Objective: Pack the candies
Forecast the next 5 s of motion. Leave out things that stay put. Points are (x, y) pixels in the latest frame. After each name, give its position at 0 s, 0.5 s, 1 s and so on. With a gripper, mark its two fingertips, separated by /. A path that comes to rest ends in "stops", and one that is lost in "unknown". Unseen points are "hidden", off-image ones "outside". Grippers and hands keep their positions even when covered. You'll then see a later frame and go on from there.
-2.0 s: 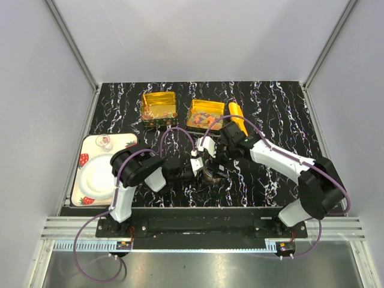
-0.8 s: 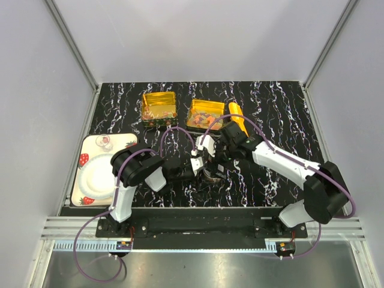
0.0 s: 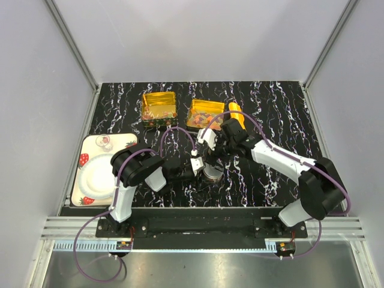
right gripper: (207, 161)/(216, 168) (205, 160)/(214, 166) (214, 162)/(217, 174) (216, 164)/(218, 178) (215, 165)/(216, 180) (214, 164)/(215, 179) (214, 164)/(215, 179) (213, 163)/(216, 177) (210, 164)/(214, 177) stops

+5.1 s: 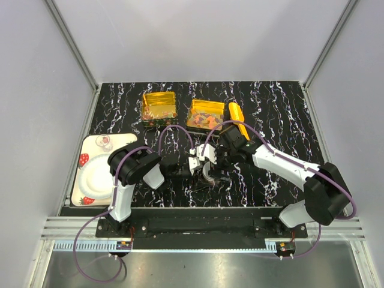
right gripper: (211, 165)/(215, 179) (211, 165)/(215, 180) (210, 166)/(214, 179) (209, 165)/(214, 178) (209, 164)/(215, 177) (206, 164)/(215, 172) (205, 161)/(214, 168) (207, 161)/(214, 168) (208, 160)/(215, 167) (210, 160)/(216, 167) (215, 161)/(220, 169)

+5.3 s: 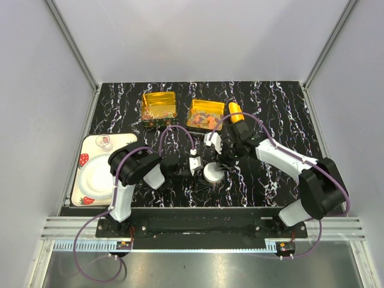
right gripper: (217, 162)/(223, 169) (220, 164)/(226, 172) (215, 161)/(221, 169) (212, 161)/(218, 168) (211, 161)/(217, 168) (212, 162)/(217, 169) (215, 163)/(221, 170) (219, 164)/(224, 174) (219, 165)/(223, 177) (216, 167)/(221, 178) (215, 167)/(219, 179)

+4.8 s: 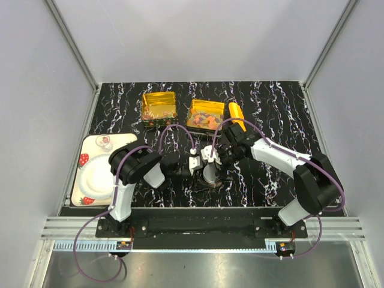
silver round jar lid: (212, 173) (213, 172) (212, 166) stops
clear glass candy jar: (212, 177) (212, 176) (211, 170) stops
right gripper: (215, 167)/(220, 179) (215, 166)/(218, 178) (212, 163)/(215, 176) (213, 163)/(216, 176) (209, 159)/(216, 170) (208, 156)/(215, 164) (210, 156)/(217, 162) (213, 155)/(219, 162) (217, 158)/(223, 164) (218, 156)/(224, 164) (209, 154)/(215, 160)

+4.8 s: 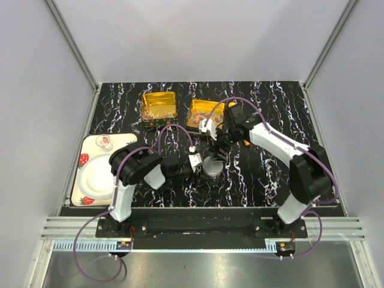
right gripper: (211, 154)/(216, 160) (208, 154)/(213, 161) (212, 156)/(217, 162) (216, 158)/(221, 164) (223, 161)/(229, 168) (221, 158)/(228, 165) (209, 154)/(218, 161) (206, 155)/(213, 162) (207, 155)/(213, 162) stops

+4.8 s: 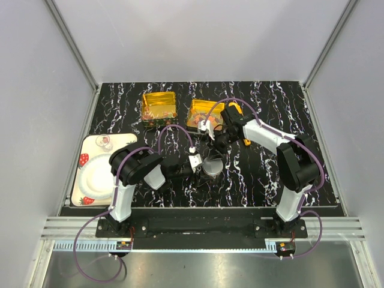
right gripper: (208, 155)/(212, 160) (214, 156)/(219, 161) (221, 158)/(227, 164) (222, 159)/(228, 165) (209, 153)/(214, 158) (205, 154)/(210, 159) (205, 156)/(210, 161) (210, 156)/(214, 161) (217, 158)/(222, 163) (223, 159)/(229, 165) (224, 158)/(230, 164)

